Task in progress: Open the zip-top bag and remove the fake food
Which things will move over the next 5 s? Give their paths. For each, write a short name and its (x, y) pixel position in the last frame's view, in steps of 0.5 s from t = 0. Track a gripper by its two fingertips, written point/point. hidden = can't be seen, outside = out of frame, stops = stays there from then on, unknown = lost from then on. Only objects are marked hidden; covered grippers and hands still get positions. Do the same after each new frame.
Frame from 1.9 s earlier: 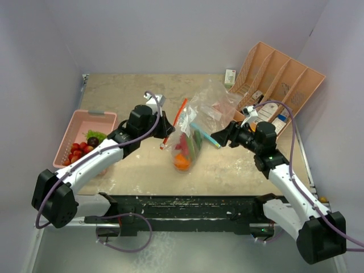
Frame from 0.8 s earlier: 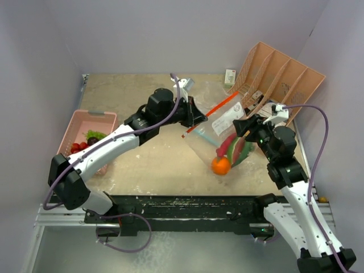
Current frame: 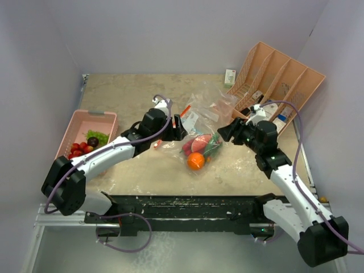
clear bag with orange zipper: (192, 139) (192, 140) (224, 152) (221, 152) (219, 150) (217, 148) (213, 151) (209, 153) (210, 154) stops
clear bag with blue zipper: (211, 113) (211, 113) (208, 113) (210, 113) (206, 111) (196, 108) (189, 110) (183, 111) stops
fake orange: (196, 161) (196, 161) (227, 176) (227, 176) (227, 170) (227, 163) (228, 164) (230, 164) stops
fake watermelon slice: (201, 143) (200, 143) (233, 158) (231, 159) (227, 156) (223, 151) (221, 150) stops
long red chili pepper: (189, 146) (190, 146) (222, 156) (221, 158) (219, 156) (216, 150) (212, 149) stops
pinkish-red fake vegetable: (191, 144) (193, 144) (225, 156) (224, 159) (223, 159) (221, 155) stops
green fake cucumber: (212, 146) (210, 146) (242, 162) (242, 162) (239, 158) (236, 151) (233, 148) (230, 145) stops
robot's left gripper: (174, 132)/(186, 133) (176, 149)/(188, 151) (210, 161)/(221, 164) (196, 142)/(207, 144) (192, 152)/(202, 155) (196, 168)/(204, 171) (185, 157)/(198, 163) (166, 148)/(181, 148) (148, 160)/(161, 155) (147, 163)/(160, 158) (150, 163)/(164, 158)
robot's right gripper: (218, 130)/(228, 131) (200, 145)/(202, 144) (210, 141)/(211, 141) (221, 144)/(227, 146) (222, 149)/(232, 153) (209, 140)/(217, 141) (214, 134)/(223, 135) (199, 143)/(212, 142) (179, 150)/(195, 145) (186, 153)/(186, 153) (189, 151)/(189, 151)

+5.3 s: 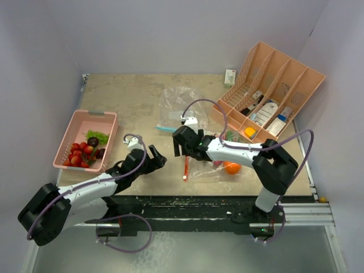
fake watermelon slice: (218, 149) (218, 150) (218, 150) (219, 150) (220, 152) (221, 154) stops
long red chili pepper: (209, 150) (206, 149) (207, 150) (208, 151) (210, 152) (212, 155) (213, 156) (213, 157) stops
pinkish-red fake vegetable: (221, 156) (222, 157) (221, 157) (222, 158) (223, 159) (224, 161) (224, 162) stops
robot's left gripper: (152, 163)/(165, 158) (152, 162)/(165, 157) (152, 163)/(165, 158) (153, 163)/(166, 158) (173, 153)/(178, 153) (190, 151)/(192, 151) (191, 149)/(195, 149) (194, 151)/(199, 151) (191, 152)/(194, 152) (175, 147)/(182, 147) (193, 153)/(193, 153)
robot's right gripper: (179, 149)/(196, 146) (183, 146)/(201, 145) (190, 146)/(198, 145) (194, 145)/(194, 145) (195, 147)/(195, 147) (201, 143)/(201, 143) (202, 145)/(202, 145) (204, 144)/(204, 144) (210, 140)/(210, 140) (208, 143)/(208, 143) (208, 143)/(208, 143)

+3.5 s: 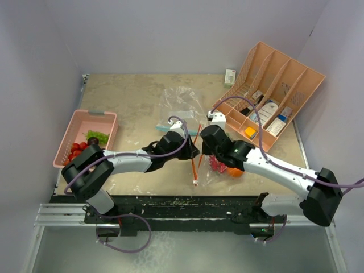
fake orange: (235, 169) (235, 169) (235, 169) (235, 169) (235, 169) (235, 169) (237, 170) (235, 172) (231, 174) stops
fake watermelon slice: (222, 155) (222, 155) (221, 156) (221, 156) (221, 157) (221, 158) (222, 159) (221, 161) stops
long red chili pepper: (213, 157) (214, 158) (214, 158) (214, 159) (215, 159) (215, 160) (216, 161) (215, 163) (214, 165) stops
pinkish-red fake vegetable: (224, 162) (223, 163) (223, 163) (223, 164) (222, 164) (222, 165) (223, 166) (222, 168) stops
robot's left gripper: (194, 151)/(199, 151) (191, 152)/(194, 152) (175, 147)/(182, 147) (194, 153)/(194, 153) (203, 153)/(204, 153) (204, 154)/(215, 153) (208, 160)/(216, 159) (213, 160)/(215, 159) (207, 158)/(209, 157) (189, 153)/(193, 153) (199, 157)/(200, 157)
robot's right gripper: (204, 144)/(204, 144) (210, 140)/(210, 140) (208, 143)/(208, 143) (208, 143)/(208, 143) (208, 142)/(208, 142) (209, 141)/(209, 141) (204, 143)/(204, 143) (203, 144)/(203, 144) (210, 142)/(210, 142) stops

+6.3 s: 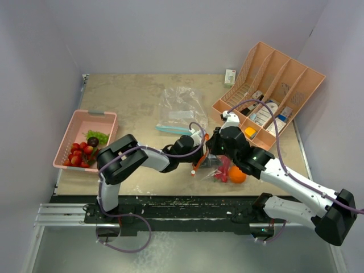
clear bag with orange zipper: (218, 159) (224, 160) (222, 161) (211, 156) (203, 153) (199, 145) (197, 138) (195, 138) (197, 136) stops
fake orange: (237, 175) (243, 173) (241, 176) (225, 169) (216, 166) (213, 142) (205, 132) (202, 130) (206, 128) stops
fake watermelon slice: (224, 163) (229, 163) (226, 163) (214, 158) (206, 153) (202, 133) (198, 135) (197, 145) (203, 146) stops
long red chili pepper: (219, 167) (225, 168) (222, 167) (206, 154) (198, 148) (195, 139) (191, 143) (188, 156) (181, 161) (159, 133) (101, 105)
pinkish-red fake vegetable: (225, 171) (231, 171) (229, 172) (213, 166) (205, 163) (207, 154) (202, 141) (201, 142) (206, 140) stops
green fake cucumber: hidden hidden hidden hidden hidden (210, 125) (199, 119) (190, 120) stops
robot's left gripper: (214, 166)/(222, 165) (226, 178)/(230, 178) (221, 175)/(223, 175) (205, 165)/(208, 165) (197, 159)/(200, 159) (195, 149)/(198, 149) (191, 150)/(194, 150) (182, 170)/(185, 170) (173, 183)/(176, 184) (160, 144)/(164, 144) (95, 125)/(99, 122)
robot's right gripper: (207, 142)/(207, 142) (209, 144)/(209, 144) (211, 144)/(211, 144) (210, 145)/(210, 145) (200, 146)/(200, 146) (198, 149)/(198, 149) (201, 150)/(201, 150) (203, 141)/(203, 141) (207, 135)/(207, 135) stops

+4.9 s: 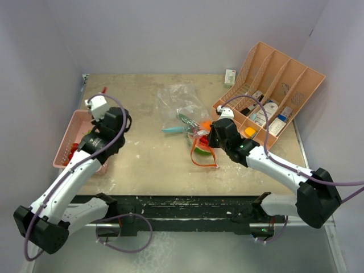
clear bag with orange zipper: (197, 136) (198, 136) (199, 136) (193, 137) (184, 138) (178, 141) (181, 139) stops
fake orange: (206, 128) (208, 128) (208, 129) (204, 129) (200, 133) (196, 139) (197, 138) (198, 136) (198, 136) (198, 141) (198, 144)
fake watermelon slice: (202, 146) (205, 146) (205, 147) (196, 146) (187, 146) (181, 148) (180, 146) (181, 145) (182, 144) (181, 146) (180, 147)
long red chili pepper: (101, 105) hidden (96, 126) stops
pinkish-red fake vegetable: (205, 140) (208, 142) (208, 142) (203, 144) (194, 144) (187, 145) (188, 144) (189, 142) (189, 142) (189, 145) (189, 147)
robot's left gripper: (108, 124)/(112, 122) (83, 136)/(86, 133) (95, 137)/(107, 125) (114, 124)/(132, 116) (123, 137)/(139, 131) (139, 154)/(147, 150) (161, 158)/(168, 157) (164, 152)/(170, 150) (162, 150)/(171, 147) (165, 151)/(173, 150) (162, 148)/(165, 147)
robot's right gripper: (208, 137)/(208, 137) (211, 138)/(211, 138) (211, 139)/(211, 139) (208, 136)/(208, 136) (177, 132)/(177, 132) (172, 128)/(186, 124) (191, 128)/(205, 126) (201, 128)/(211, 128) (195, 127)/(201, 125) (193, 134)/(197, 133) (194, 134)/(197, 133)

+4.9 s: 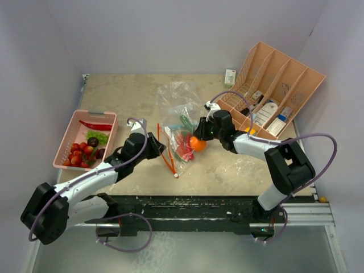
clear bag with orange zipper: (181, 140) (182, 141) (183, 142) (187, 144) (188, 144) (188, 145) (189, 148) (189, 151) stops
fake orange: (198, 143) (199, 145) (200, 146) (203, 149) (203, 150) (202, 152) (202, 155) stops
fake watermelon slice: (180, 147) (182, 148) (183, 148) (186, 149) (187, 149) (186, 150) (181, 156) (164, 162) (137, 151) (107, 137) (100, 133)
pinkish-red fake vegetable: (189, 147) (190, 147) (190, 149) (193, 151) (193, 153) (193, 155) (193, 157) stops
green fake cucumber: (188, 125) (189, 126) (191, 127) (195, 130) (196, 131) (197, 132) (197, 133) (194, 135) stops
robot's left gripper: (162, 147)/(165, 146) (166, 150)/(167, 150) (173, 148)/(175, 148) (175, 146)/(183, 145) (178, 146)/(188, 145) (188, 149)/(194, 149) (181, 152)/(187, 151) (165, 164)/(172, 164) (134, 148)/(142, 146) (98, 132)/(104, 126) (91, 126)/(95, 118)
robot's right gripper: (194, 134)/(197, 133) (195, 135)/(198, 134) (195, 135)/(197, 135) (194, 138)/(197, 138) (193, 139)/(196, 138) (193, 141)/(196, 141) stops

